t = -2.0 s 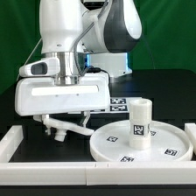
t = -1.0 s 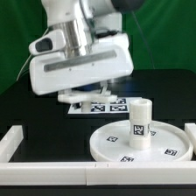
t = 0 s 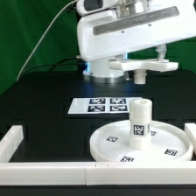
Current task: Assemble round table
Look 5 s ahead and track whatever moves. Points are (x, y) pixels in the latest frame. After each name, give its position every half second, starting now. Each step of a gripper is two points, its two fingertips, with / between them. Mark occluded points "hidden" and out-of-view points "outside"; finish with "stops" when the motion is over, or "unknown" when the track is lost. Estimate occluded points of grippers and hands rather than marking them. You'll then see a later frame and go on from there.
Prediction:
white cross-shaped table base: (142, 67) (142, 73) (144, 81) (144, 87) (142, 91) (142, 92) (140, 93) (137, 92) (128, 90) (123, 95) (123, 96)
white round tabletop with leg: (141, 138) (141, 138) (141, 138) (141, 138) (141, 138) (139, 138) (138, 138) (136, 138) (127, 138) (122, 138) (122, 138)
gripper: (129, 78)/(149, 74) (135, 83)/(155, 78) (137, 91)/(157, 87) (135, 99)/(155, 95) (134, 101)/(154, 97) (129, 102)/(160, 95) (128, 100)/(162, 93) (115, 101)/(149, 94) (106, 95)/(141, 88) (107, 110)/(141, 103) (111, 108)/(145, 102)

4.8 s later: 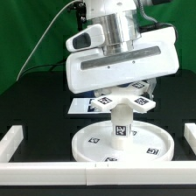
white cross-shaped table base: (123, 96) (123, 95) (123, 96) (124, 96) (124, 96) (123, 96) (123, 95) (124, 92) (123, 92) (127, 92) (133, 92)
white round tabletop with leg: (122, 138) (122, 138) (122, 138) (123, 138) (124, 138) (124, 138) (124, 138) (124, 137) (125, 136) (129, 136) (134, 136)
gripper: (111, 109)/(144, 102) (110, 107)/(145, 100) (105, 108)/(140, 101) (112, 106)/(146, 99) (107, 106)/(142, 99) (102, 102)/(136, 97) (107, 99)/(141, 94) (110, 105)/(139, 101) (114, 104)/(135, 102) (118, 104)/(138, 102) (128, 102)/(144, 103)

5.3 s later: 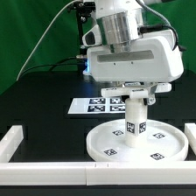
white cross-shaped table base: (136, 92) (136, 93) (136, 93) (135, 94) (136, 93) (133, 93) (131, 93) (130, 93) (130, 93) (136, 94) (141, 95)
white round tabletop with leg: (137, 136) (136, 136) (136, 136) (135, 137) (135, 136) (133, 136) (131, 137) (131, 137) (131, 137) (136, 137) (140, 137)
gripper: (130, 102)/(145, 103) (126, 100)/(152, 101) (125, 98)/(152, 99) (123, 100)/(152, 100) (124, 99)/(153, 99) (119, 96)/(150, 96) (119, 99)/(149, 98) (116, 96)/(148, 95) (119, 95)/(143, 95) (126, 94)/(143, 97) (137, 94)/(145, 100)

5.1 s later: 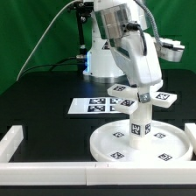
gripper: (137, 94)/(144, 100) (138, 91)/(147, 98) (139, 79)/(163, 81) (130, 82)/(165, 78) (129, 86)/(164, 80) (124, 94)/(158, 89) (124, 98)/(158, 92) (129, 97)/(153, 94) (132, 95)/(150, 96) (134, 95)/(146, 96) (136, 94)/(146, 96)

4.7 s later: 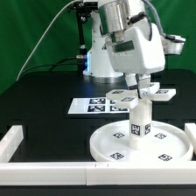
gripper: (136, 94)/(144, 96) (136, 88)/(152, 90) (137, 84)/(167, 82) (129, 83)/(165, 78) (127, 86)/(162, 80) (125, 96)/(159, 91) (126, 99)/(156, 95) (130, 98)/(154, 96) (133, 97)/(149, 98) (134, 97)/(147, 98) (133, 86)/(156, 86)

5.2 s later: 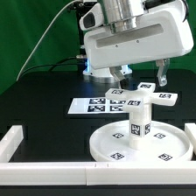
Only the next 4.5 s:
gripper: (128, 88)/(158, 85) (128, 90)/(163, 84) (129, 90)/(162, 84) (121, 94)/(154, 88) (128, 99)/(160, 93) (132, 97)/(152, 93) (139, 94)/(139, 94) (138, 87)/(141, 86) (129, 89)/(149, 82) (128, 88)/(146, 80)

